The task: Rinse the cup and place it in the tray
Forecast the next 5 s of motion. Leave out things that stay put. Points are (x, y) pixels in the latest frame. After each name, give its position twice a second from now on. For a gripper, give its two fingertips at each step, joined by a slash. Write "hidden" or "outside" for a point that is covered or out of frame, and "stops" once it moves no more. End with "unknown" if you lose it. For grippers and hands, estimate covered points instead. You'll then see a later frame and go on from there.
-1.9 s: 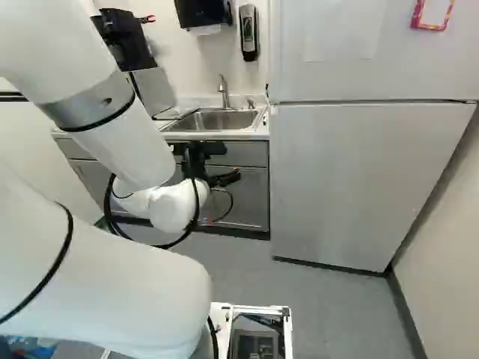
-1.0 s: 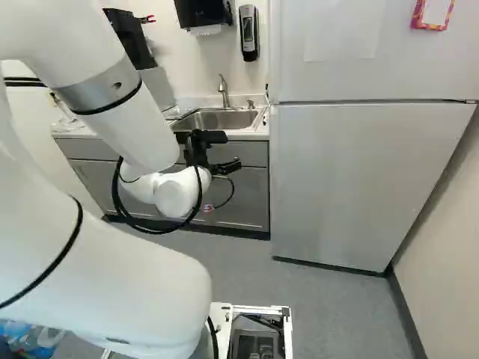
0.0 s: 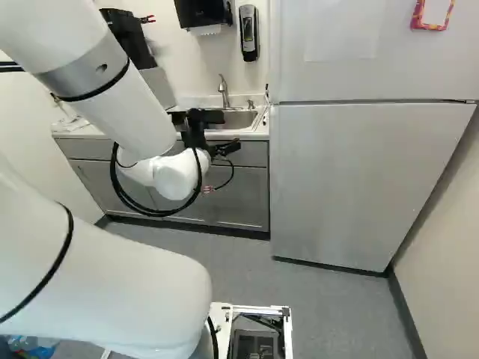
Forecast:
black robot gripper: (191, 144)/(239, 143) (190, 133)/(238, 132) (189, 122)/(238, 121) (189, 114)/(238, 112) (188, 107)/(238, 105) (188, 100)/(237, 99) (188, 94)/(237, 92) (187, 87)/(237, 86) (187, 82)/(237, 80) (187, 78)/(237, 76) (187, 74)/(237, 73)

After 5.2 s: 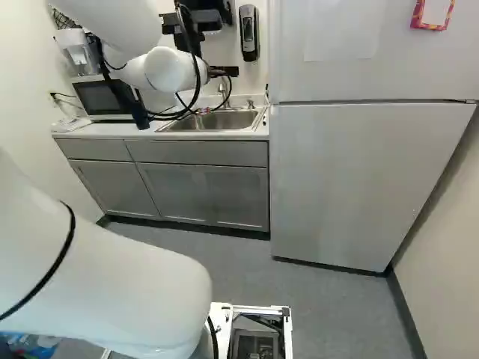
dark blue cup: (138, 116) (131, 117) (126, 119) (127, 120) (137, 120) (146, 120) (155, 121) (156, 122) (147, 125) stops
metal faucet handle: (223, 81) (217, 81) (214, 81) (218, 81) (231, 81) (245, 81) (258, 82) (263, 82) (257, 83) stops

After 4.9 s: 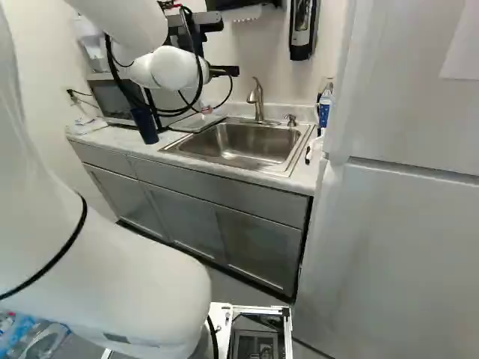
black robot gripper: (190, 73)/(238, 71) (196, 74)/(240, 74) (205, 75)/(246, 75) (213, 75)/(251, 76) (219, 77)/(255, 78) (223, 78)/(258, 80) (226, 77)/(259, 79) (227, 75)/(260, 77) (227, 74)/(260, 76) (225, 74)/(260, 76) (224, 77)/(261, 80)

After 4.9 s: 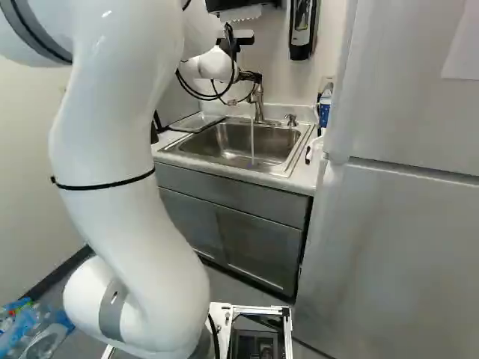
black robot gripper: (225, 76)/(261, 79) (224, 82)/(262, 85) (222, 95)/(262, 98) (221, 107)/(262, 111) (217, 120)/(259, 124) (216, 122)/(258, 126) (205, 121)/(247, 125) (193, 121)/(235, 124) (180, 121)/(223, 123) (168, 121)/(212, 122) (156, 123)/(200, 123)

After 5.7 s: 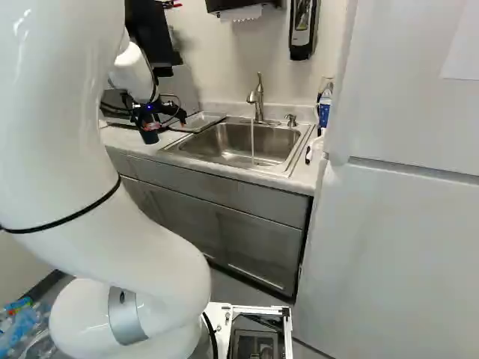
black robot gripper: (139, 124)/(184, 123) (138, 124)/(181, 123) (136, 124)/(178, 122) (135, 123)/(176, 122) (133, 123)/(174, 122) (132, 123)/(172, 122) (132, 124)/(166, 122) (134, 125)/(160, 123) (135, 124)/(159, 121) (138, 121)/(162, 118) (141, 117)/(165, 114)

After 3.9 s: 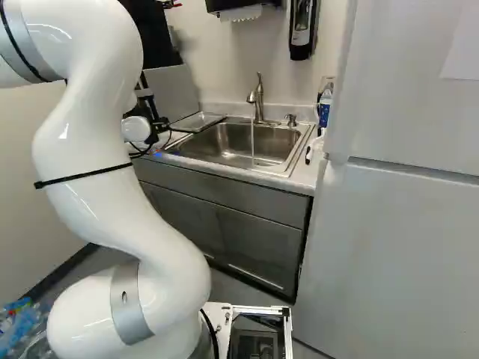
dark blue cup: (145, 126) (148, 122) (151, 119) (155, 115) (164, 109) (174, 107) (186, 107) (197, 111) (209, 117) (219, 123) (231, 125)
black robot gripper: (135, 125)/(159, 122) (137, 121)/(161, 118) (140, 118)/(164, 115) (144, 114)/(168, 111) (152, 105)/(176, 103) (162, 104)/(186, 102) (174, 104)/(198, 102) (185, 108)/(209, 106) (197, 114)/(221, 114) (207, 120)/(231, 120) (219, 123)/(242, 123)

